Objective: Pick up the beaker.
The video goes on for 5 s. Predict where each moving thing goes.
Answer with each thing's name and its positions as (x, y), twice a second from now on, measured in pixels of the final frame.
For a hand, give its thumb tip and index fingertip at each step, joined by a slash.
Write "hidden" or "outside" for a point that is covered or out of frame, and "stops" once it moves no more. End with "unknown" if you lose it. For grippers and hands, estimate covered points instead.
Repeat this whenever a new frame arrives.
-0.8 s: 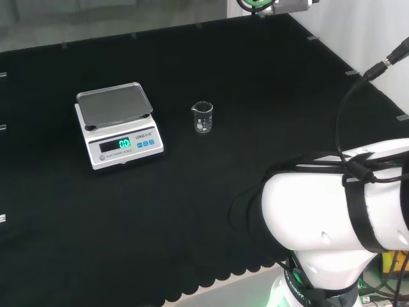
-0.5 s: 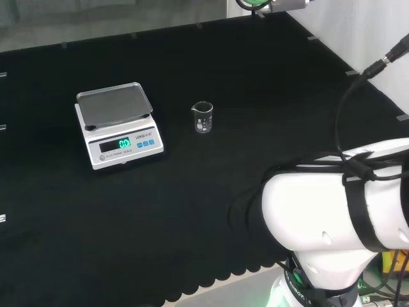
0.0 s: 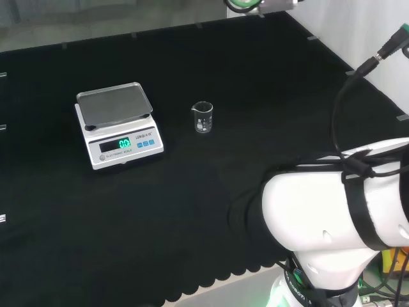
robot hand: outside (147, 1)/(208, 26) (170, 1)/(226, 26) (180, 10)/(232, 35) (181, 26)/(230, 49) (179, 41)/(226, 62) (173, 55)/(216, 74) (171, 68)/(212, 85) (173, 79)/(212, 95) (175, 91)/(212, 106) (175, 101)/(211, 115)

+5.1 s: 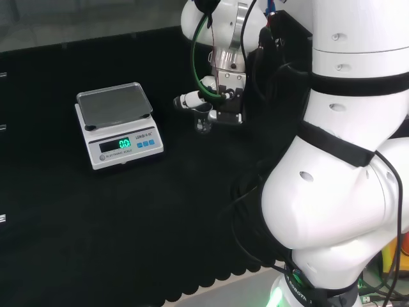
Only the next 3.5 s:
small glass beaker: (203, 117) (203, 117) (203, 117) (203, 117) (203, 118) (200, 112) (197, 101) (193, 90)
robot hand: (175, 102)/(210, 116) (176, 107)/(210, 118) (178, 114)/(209, 120) (182, 120)/(208, 121) (185, 121)/(206, 121) (183, 113)/(204, 116) (179, 101)/(202, 109) (174, 89)/(200, 102)

